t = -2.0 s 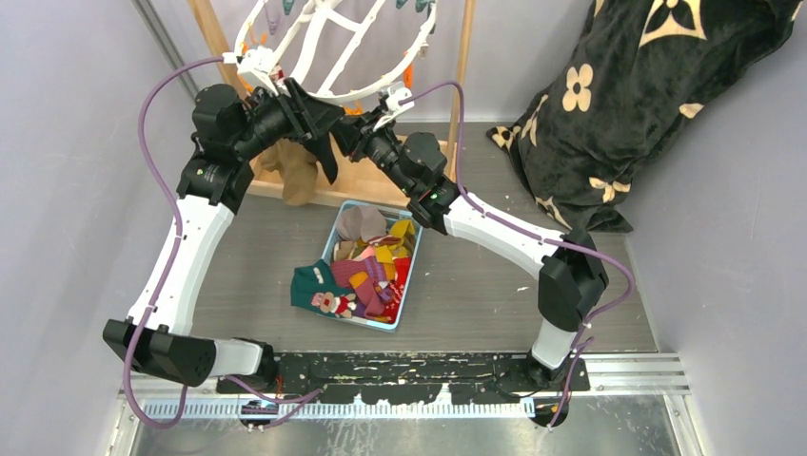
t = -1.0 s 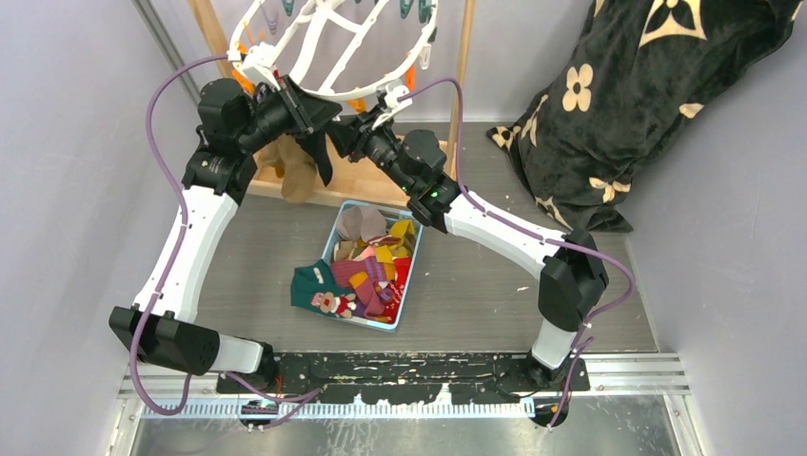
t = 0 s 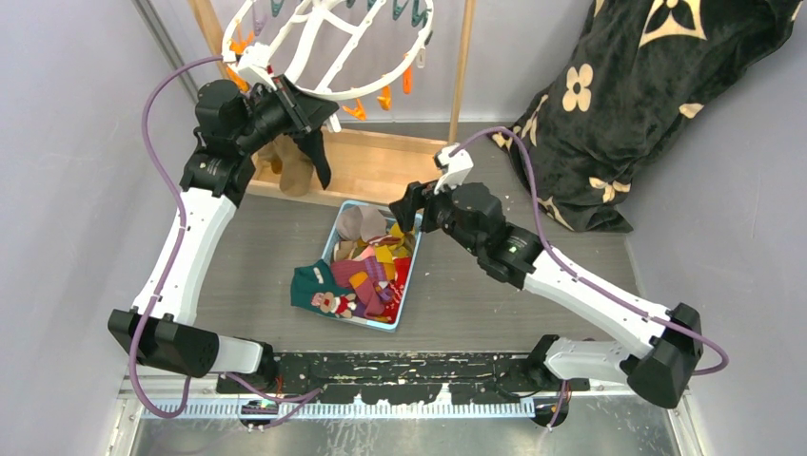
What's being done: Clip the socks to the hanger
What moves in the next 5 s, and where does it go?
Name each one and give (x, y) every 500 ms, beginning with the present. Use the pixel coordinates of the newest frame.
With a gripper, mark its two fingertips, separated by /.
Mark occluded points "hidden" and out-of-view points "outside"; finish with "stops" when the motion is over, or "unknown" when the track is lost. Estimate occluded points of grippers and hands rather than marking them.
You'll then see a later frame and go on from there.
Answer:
grey sock with striped cuff: (366, 227) (366, 227) (366, 227) (366, 227) (366, 227) (366, 227) (366, 227) (363, 217) (379, 207) (371, 202) (357, 191)
robot's right gripper: (392, 204)/(420, 196) (374, 250)/(400, 238) (372, 248)/(396, 236) (364, 234)/(383, 240) (370, 229)/(389, 240) (374, 232)/(390, 242) (379, 236)/(386, 240) (378, 200)/(378, 200) (377, 171)/(377, 171) (362, 163)/(362, 163) (353, 151)/(353, 151)

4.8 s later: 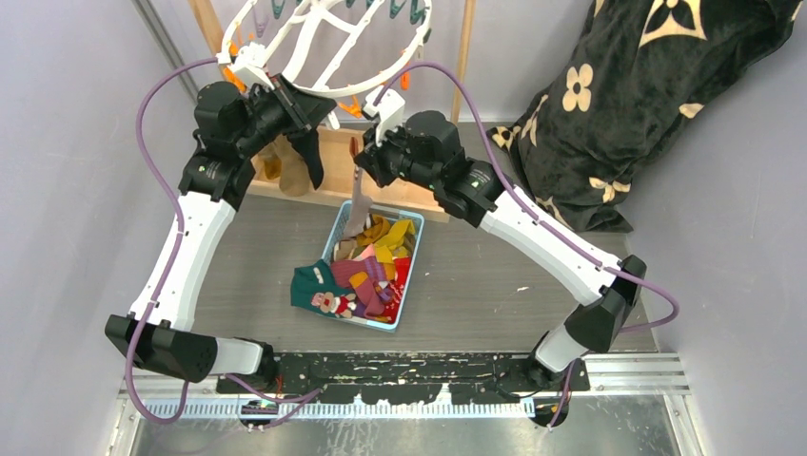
grey sock with striped cuff: (358, 195) (356, 183) (352, 179) (346, 178) (340, 177) (340, 173) (340, 169) (341, 159) (348, 138) (356, 143) (358, 137)
black sock: (309, 152) (311, 152) (310, 153) (308, 153) (308, 152) (310, 152) (312, 151) (314, 150) (313, 149) (326, 147) (329, 144)
brown sock: (291, 160) (293, 161) (291, 162) (290, 163) (290, 163) (291, 163) (294, 164) (295, 165) (293, 164) (303, 162) (308, 162)
robot's left gripper: (328, 102)/(331, 101) (327, 101)/(330, 100) (328, 100)/(331, 99) (328, 100)/(332, 99) (329, 100)/(332, 99) (329, 100)/(332, 99) (324, 100)/(334, 97) (316, 102)/(336, 96) (271, 119)/(304, 114) (253, 195)/(281, 189) (259, 213)/(287, 208)
robot's right gripper: (357, 158)/(357, 158) (345, 143)/(345, 143) (339, 141)/(339, 141) (335, 134)/(335, 134) (331, 133)/(331, 133) (326, 122)/(326, 122) (326, 121)/(326, 121) (326, 122)/(326, 122) (343, 159)/(378, 139) (475, 158)/(516, 164) (533, 184)/(570, 202)

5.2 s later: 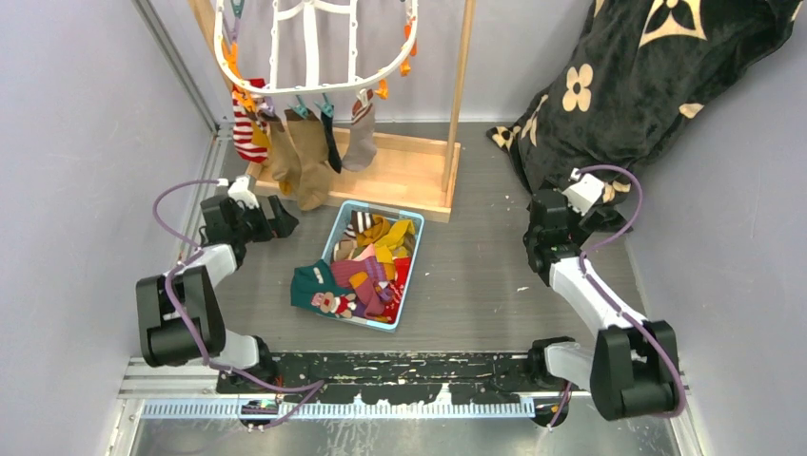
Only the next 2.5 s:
grey sock with striped cuff: (359, 135) (375, 145) (365, 137) (371, 142) (368, 140) (373, 144)
black sock: (330, 142) (344, 152) stops
robot's right gripper: (553, 199)/(585, 221) (550, 202)/(580, 223) (554, 194)/(584, 215) (548, 220)/(578, 240) (529, 216)/(561, 230) (528, 214)/(560, 228)

